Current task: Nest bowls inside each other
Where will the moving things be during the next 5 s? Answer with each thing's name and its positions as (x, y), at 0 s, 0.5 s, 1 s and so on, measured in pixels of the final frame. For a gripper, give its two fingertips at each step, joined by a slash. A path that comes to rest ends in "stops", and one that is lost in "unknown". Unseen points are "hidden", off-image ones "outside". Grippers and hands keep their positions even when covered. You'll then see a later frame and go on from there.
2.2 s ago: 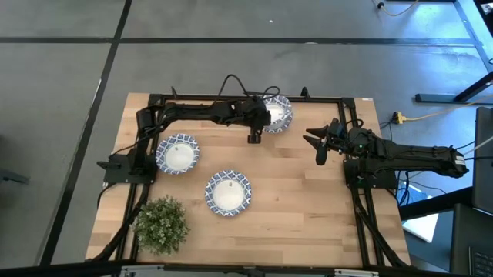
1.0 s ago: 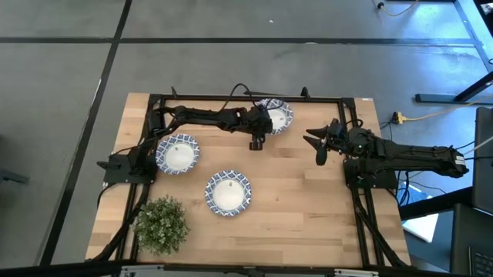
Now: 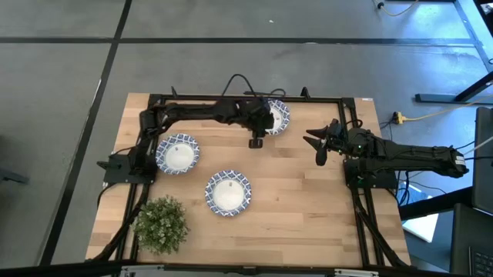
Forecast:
robot's left gripper: (269, 129)/(268, 133) (256, 137)/(255, 140) (232, 141)/(231, 144) (223, 160)/(222, 164) (223, 162)/(222, 166) (223, 164)/(222, 168) (229, 157)/(228, 161) (229, 154)/(227, 162) (223, 165)/(221, 173) (220, 166)/(219, 176) (226, 161)/(225, 173)

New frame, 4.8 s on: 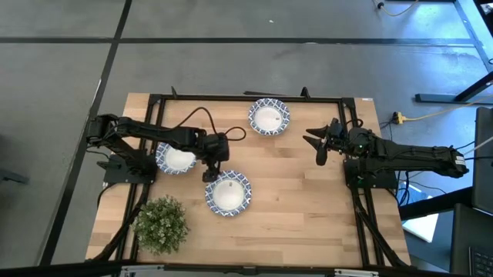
blue patterned white bowl: (228, 193) (228, 193) (228, 193) (228, 193) (228, 192) (227, 193) (232, 187) (250, 166) (262, 132) (268, 114) (270, 113)
robot's left gripper: (222, 161)/(222, 173) (227, 159)/(227, 171) (226, 166)/(226, 178) (225, 168)/(225, 179) (225, 170)/(225, 176) (225, 172)/(225, 175) (226, 171)/(226, 171) (244, 148)/(244, 148) (252, 105)/(252, 105) (262, 101)/(262, 101) (259, 100)/(259, 100)

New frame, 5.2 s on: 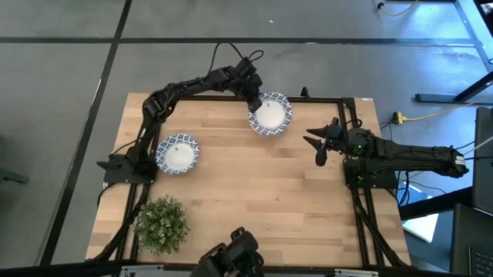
robot's left gripper: (261, 101)/(261, 101) (262, 101)/(263, 101) (259, 101)/(260, 103) (259, 100)/(261, 105) (263, 95)/(266, 100) (258, 107)/(260, 112) (254, 101)/(255, 107) (224, 112)/(226, 118) (203, 123)/(206, 128) (193, 131)/(196, 136) (193, 148)/(195, 153)

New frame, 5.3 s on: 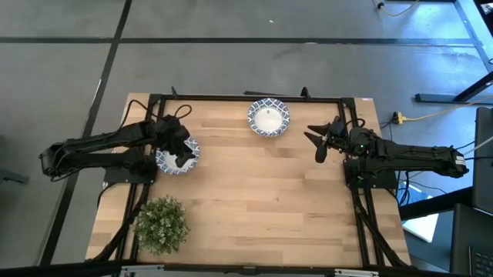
robot's left gripper: (193, 152)/(195, 157) (193, 152)/(196, 157) (188, 154)/(192, 161) (188, 152)/(193, 159) (189, 158)/(194, 165) (188, 160)/(194, 168) (188, 162)/(194, 169) (190, 160)/(195, 168) (187, 160)/(192, 167) (189, 162)/(190, 165) (190, 163)/(190, 163)

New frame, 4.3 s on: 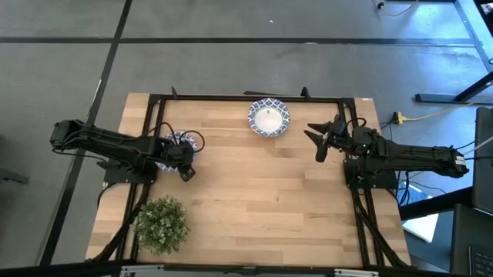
blue patterned white bowl: (176, 152) (180, 150) (189, 144) (204, 125) (229, 116) (253, 110) (264, 111) (267, 114) (269, 117) stops
robot's left gripper: (188, 161)/(191, 165) (189, 163)/(189, 163) (197, 157)/(197, 157) (209, 133)/(209, 133) (233, 127)/(233, 127) (256, 121)/(256, 121) (266, 122)/(266, 122) (270, 124)/(270, 125) (269, 122)/(269, 126) (270, 123)/(271, 128) (260, 108)/(260, 114)

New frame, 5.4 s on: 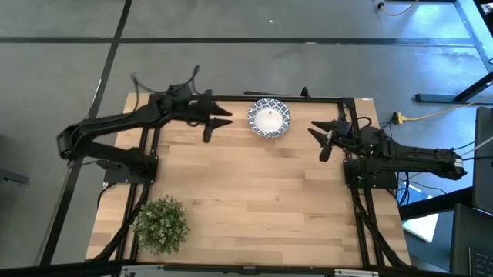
robot's left gripper: (233, 115)/(233, 121) (213, 123)/(213, 129) (210, 122)/(210, 128) (207, 117)/(208, 123) (202, 122)/(202, 127) (198, 126)/(199, 132) stops
robot's right gripper: (309, 129)/(312, 123) (312, 129)/(315, 122) (312, 125)/(314, 119) (313, 117)/(316, 111) (311, 120)/(314, 114) stops

